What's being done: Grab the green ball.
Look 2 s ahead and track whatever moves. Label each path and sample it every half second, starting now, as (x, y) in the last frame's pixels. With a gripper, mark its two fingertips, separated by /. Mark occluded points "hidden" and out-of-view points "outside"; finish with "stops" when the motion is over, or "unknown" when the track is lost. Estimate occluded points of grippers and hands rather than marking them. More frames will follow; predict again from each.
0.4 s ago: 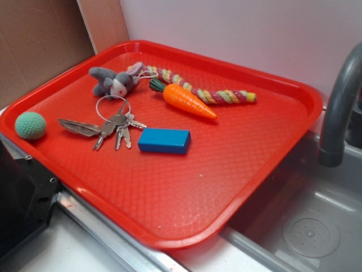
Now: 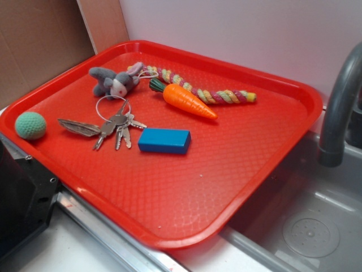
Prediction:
robot's right gripper: outside (19, 64)/(39, 81) (11, 105)/(27, 124) (16, 117)/(30, 133) (38, 123)/(50, 138)

